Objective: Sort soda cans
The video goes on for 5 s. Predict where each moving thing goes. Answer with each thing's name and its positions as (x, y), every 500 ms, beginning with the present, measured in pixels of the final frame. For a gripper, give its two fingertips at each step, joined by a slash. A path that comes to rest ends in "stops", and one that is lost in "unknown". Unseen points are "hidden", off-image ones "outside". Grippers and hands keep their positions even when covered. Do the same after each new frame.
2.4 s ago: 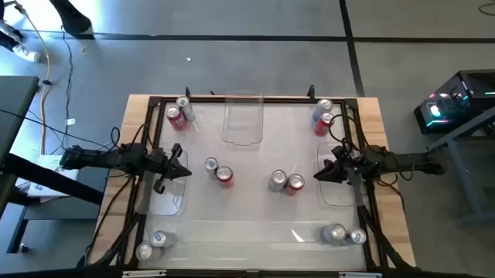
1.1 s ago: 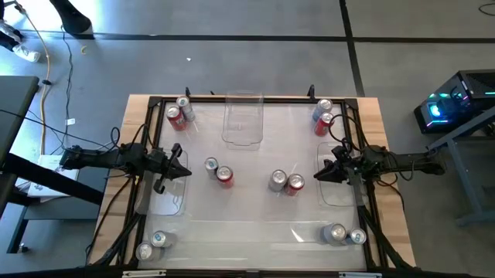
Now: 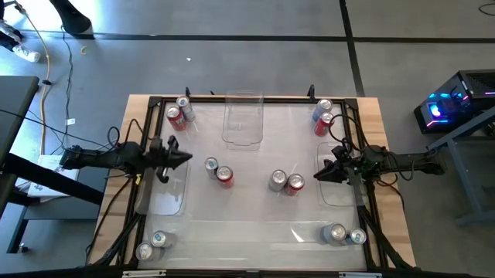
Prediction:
slim silver-blue can: (212, 168) (212, 168) (212, 168) (212, 168) (212, 168) (212, 168) (212, 168) (212, 168) (223, 140) (231, 128) (234, 129)
robot's left gripper: (192, 156)/(192, 156) (187, 139)/(187, 144) (202, 136)/(204, 152) (213, 155)/(211, 171) (214, 155)/(212, 171) (214, 157)/(212, 174) (212, 155)/(211, 171) (212, 157)/(212, 170) (219, 131)/(220, 144) (237, 110)/(238, 121) (233, 117)/(235, 127)

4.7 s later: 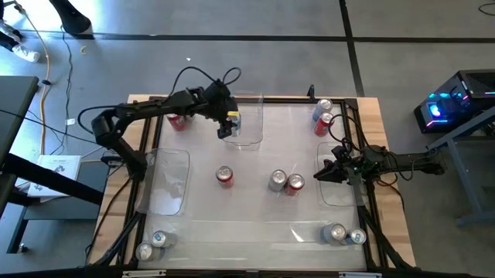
slim silver-blue can: (234, 124) (234, 132) (233, 135) stops
robot's left gripper: (235, 114)/(236, 124) (234, 124)/(235, 134) (233, 127)/(234, 137) (233, 127)/(234, 140) (234, 116)/(236, 131) (190, 81)/(200, 91) (180, 92)/(191, 99) (179, 95)/(190, 103) (176, 96)/(187, 105) (177, 101)/(187, 110) (184, 100)/(191, 107)

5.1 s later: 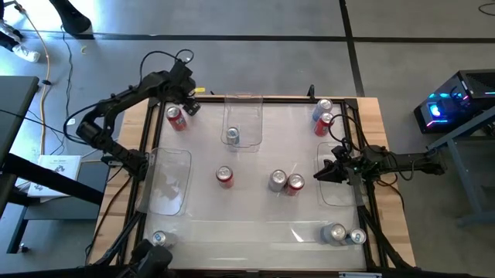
slim silver-blue can: (188, 101) (216, 111) (249, 127) (246, 133) (247, 134) stops
robot's left gripper: (185, 98)/(192, 104) (223, 85)/(226, 96) (245, 119)/(245, 130) (243, 125)/(243, 134) (244, 126)/(244, 137) (245, 127)/(245, 139) (245, 121)/(245, 134) (237, 130)/(237, 145) (211, 180)/(209, 198) (167, 220)/(167, 237) (141, 227)/(148, 242)

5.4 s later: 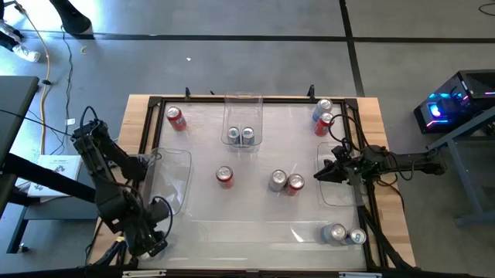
slim silver-blue can: (163, 239) hidden hidden hidden (230, 222) hidden hidden hidden hidden (242, 206) (242, 206)
robot's left gripper: (151, 229)/(159, 241) (154, 231)/(164, 242) (156, 231)/(166, 243) (166, 233)/(174, 244) (218, 210)/(223, 221) (233, 197)/(235, 209) (238, 195)/(240, 213) (234, 188)/(234, 207) (237, 193)/(239, 213) (241, 193)/(242, 211) (242, 191)/(242, 209)

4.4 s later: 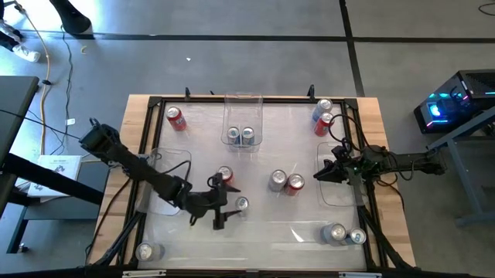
slim silver-blue can: (242, 206) (242, 206) (242, 206) (242, 206) (242, 206) (241, 205) (249, 149) (227, 109) (230, 116) (233, 122) (235, 125)
robot's left gripper: (241, 192)/(242, 211) (243, 191)/(243, 209) (243, 192)/(242, 211) (245, 194)/(244, 213) (244, 197)/(243, 211) (243, 198)/(241, 211) (245, 138)/(248, 153) (225, 98)/(231, 108) (228, 111)/(233, 120) (231, 115)/(236, 124) (233, 119)/(237, 127)

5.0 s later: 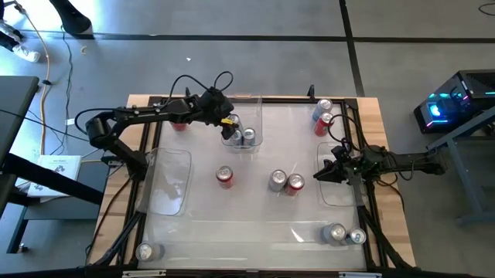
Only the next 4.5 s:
robot's left gripper: (233, 119)/(237, 127) (232, 119)/(238, 129) (230, 117)/(236, 128) (235, 113)/(240, 125) (239, 115)/(244, 126) (238, 112)/(242, 124) (238, 110)/(242, 123) (239, 109)/(243, 123) (236, 108)/(241, 122) (234, 107)/(239, 121)

